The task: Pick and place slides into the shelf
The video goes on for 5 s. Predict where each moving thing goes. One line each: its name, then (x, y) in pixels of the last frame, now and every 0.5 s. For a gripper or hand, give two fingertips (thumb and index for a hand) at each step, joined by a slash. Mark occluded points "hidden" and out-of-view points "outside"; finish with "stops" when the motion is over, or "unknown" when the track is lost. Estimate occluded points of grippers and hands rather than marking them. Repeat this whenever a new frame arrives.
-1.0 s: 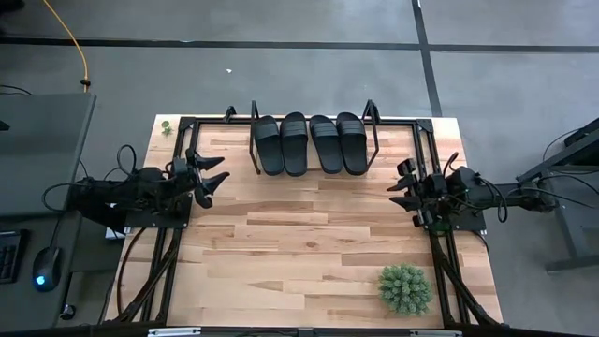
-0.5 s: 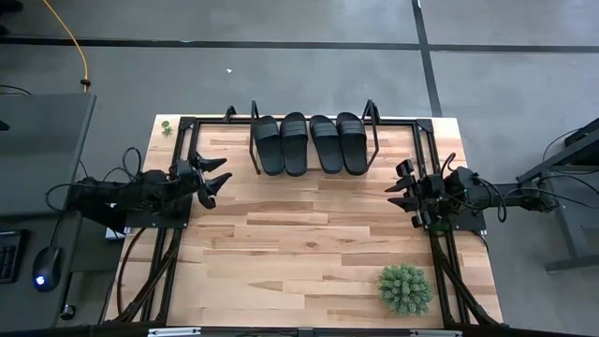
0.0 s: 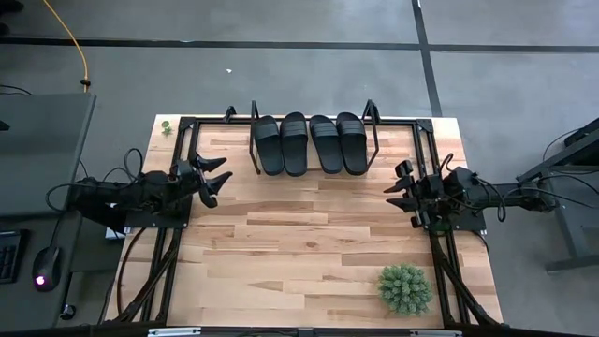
robot's right gripper: (385, 199)/(383, 192) (383, 201)/(381, 194) (380, 203)/(378, 196) (370, 197)/(370, 191) (369, 203)/(369, 197) stops

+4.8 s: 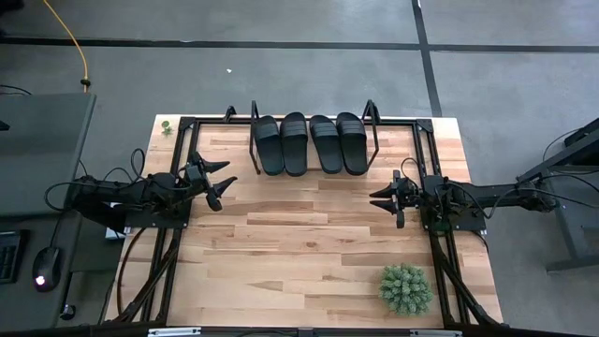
human hand: outside outside outside outside outside outside outside outside (9, 286)/(27, 267) (20, 273)/(36, 254) (20, 275)/(38, 256)

